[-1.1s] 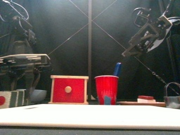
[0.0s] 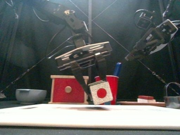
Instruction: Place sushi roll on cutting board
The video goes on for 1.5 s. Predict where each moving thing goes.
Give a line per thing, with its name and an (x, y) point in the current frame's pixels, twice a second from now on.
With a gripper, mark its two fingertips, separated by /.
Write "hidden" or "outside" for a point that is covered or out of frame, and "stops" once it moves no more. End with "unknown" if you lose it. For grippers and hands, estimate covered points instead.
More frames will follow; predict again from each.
toy sushi roll: (100, 93) (105, 92) (103, 96) (103, 100)
left gripper: (92, 101)/(105, 95) (96, 100)/(109, 95) (94, 103)/(107, 98) (90, 104)/(109, 98)

